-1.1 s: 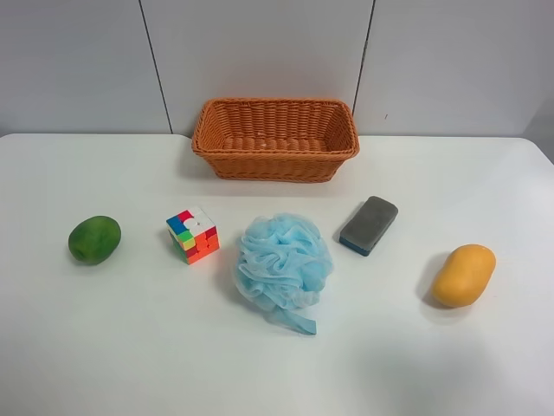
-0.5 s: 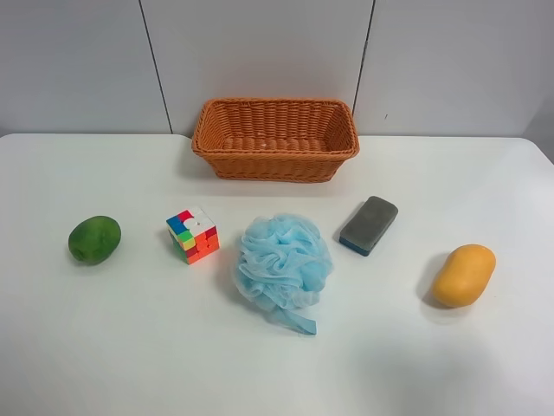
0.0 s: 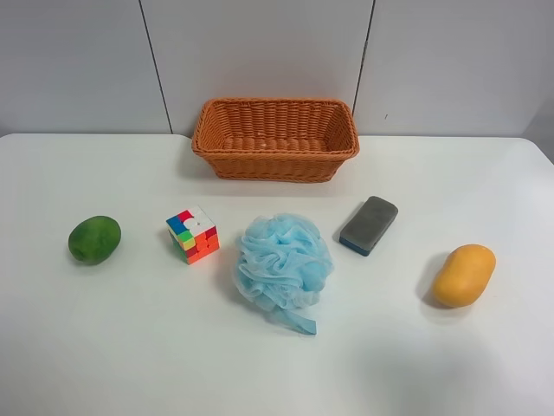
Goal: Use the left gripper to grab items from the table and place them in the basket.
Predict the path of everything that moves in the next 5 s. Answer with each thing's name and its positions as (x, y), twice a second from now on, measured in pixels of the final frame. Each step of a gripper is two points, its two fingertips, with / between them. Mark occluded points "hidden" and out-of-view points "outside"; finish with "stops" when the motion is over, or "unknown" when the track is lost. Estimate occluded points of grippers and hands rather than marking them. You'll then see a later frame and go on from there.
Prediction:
Rubik's cube: (193, 235) (193, 235) (193, 235) (193, 235) (193, 235) (193, 235) (193, 235) (193, 235) (193, 235) (187, 205) (182, 175)
black robot gripper: outside outside outside (154, 205)/(114, 173) (180, 226)/(145, 195) (198, 244)/(167, 213) (206, 256)/(176, 223) (211, 266)/(179, 232) (207, 255)/(183, 232) (201, 224)/(176, 201) (196, 194)/(170, 171)

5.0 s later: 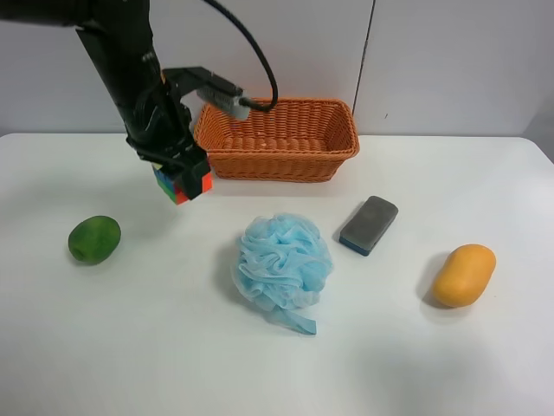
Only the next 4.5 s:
Rubik's cube: (182, 175) (228, 103) (268, 118) (272, 131) (296, 134) stops
black robot gripper: (196, 194)/(170, 171) (244, 118)/(214, 98) (282, 129)/(255, 113) (289, 141)/(250, 122) (288, 135)/(241, 113) (250, 69)/(190, 42) outside outside outside outside

